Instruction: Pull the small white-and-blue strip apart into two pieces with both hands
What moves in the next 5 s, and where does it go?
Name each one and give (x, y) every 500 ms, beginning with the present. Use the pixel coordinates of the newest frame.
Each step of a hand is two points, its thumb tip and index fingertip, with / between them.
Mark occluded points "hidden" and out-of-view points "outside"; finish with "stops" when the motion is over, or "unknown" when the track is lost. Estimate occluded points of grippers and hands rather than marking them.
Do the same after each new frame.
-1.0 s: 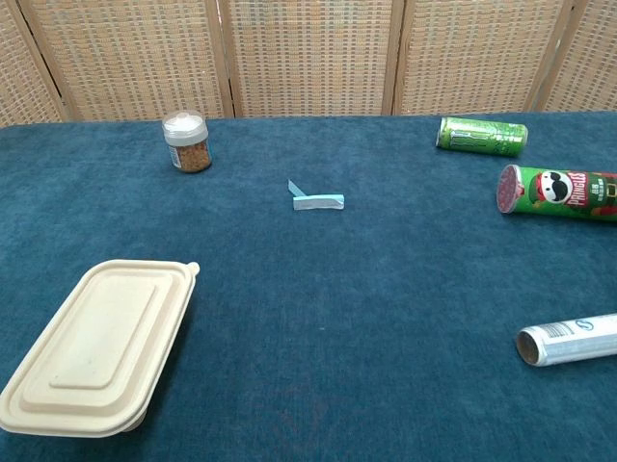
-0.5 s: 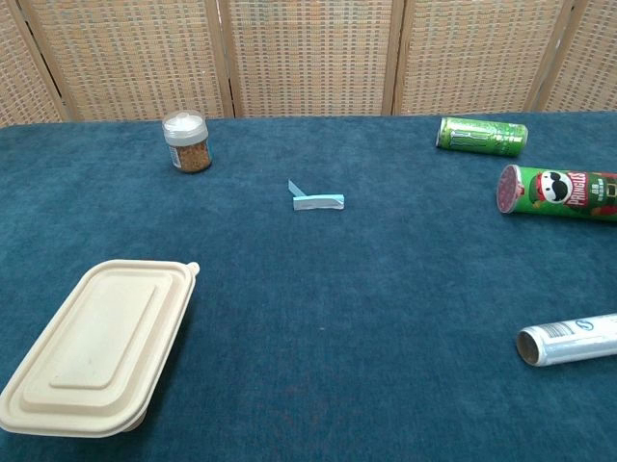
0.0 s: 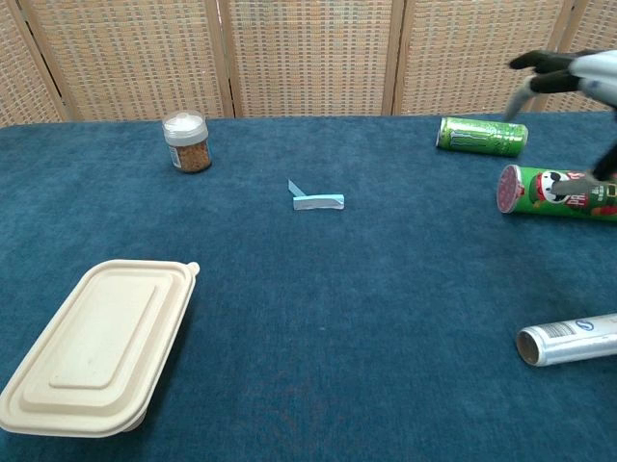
small white-and-blue sticky note pad: (318, 202) (318, 202) (318, 202) (320, 206) (304, 176) (305, 164) (300, 175) (299, 185) (303, 183) (305, 180) (307, 175)
thin light-blue paper strip: (301, 193) (301, 193) (301, 193) (303, 191) (284, 163) (281, 153) (276, 163) (275, 173) (278, 173) (281, 169) (284, 165)
left robot hand: outside outside outside outside outside outside (128, 127)/(160, 75) (195, 169)/(226, 124) (218, 173)/(237, 137) (248, 173)/(259, 146) (270, 168)/(276, 150)
right robot hand: (553, 189)/(507, 118) (371, 188)/(352, 154) (328, 212)/(320, 193) (323, 212)/(320, 198) (309, 183)/(306, 170) (314, 168)/(308, 158) (310, 178)/(305, 167) (310, 187)/(305, 177) (314, 185)/(308, 176) (316, 182)/(310, 173) (319, 177)/(313, 167)

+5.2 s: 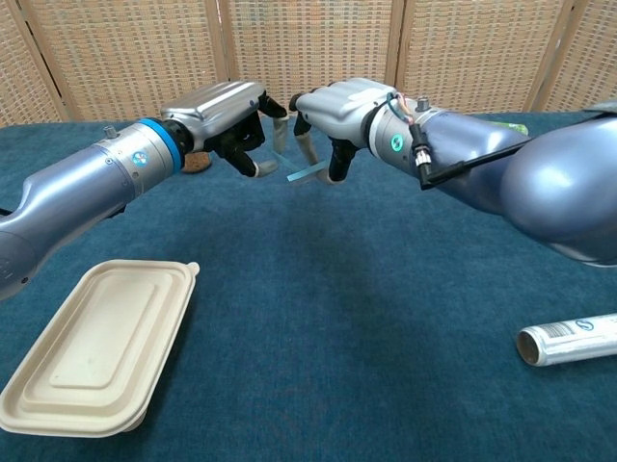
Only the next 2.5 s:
small white-and-blue sticky note pad: (308, 173) (316, 168) (334, 158) (364, 175) (373, 206) (364, 214)
thin light-blue paper strip: (286, 163) (285, 160) (268, 154) (165, 162) (111, 209) (114, 218)
left robot hand: (276, 166)/(279, 151) (276, 160)/(275, 154) (255, 156)/(255, 149) (154, 155)/(161, 134) (110, 173)/(147, 101) outside
right robot hand: (320, 174)/(315, 164) (327, 169)/(322, 159) (344, 160)/(339, 149) (373, 174)/(362, 148) (420, 178)/(385, 94) (511, 149)/(470, 48)

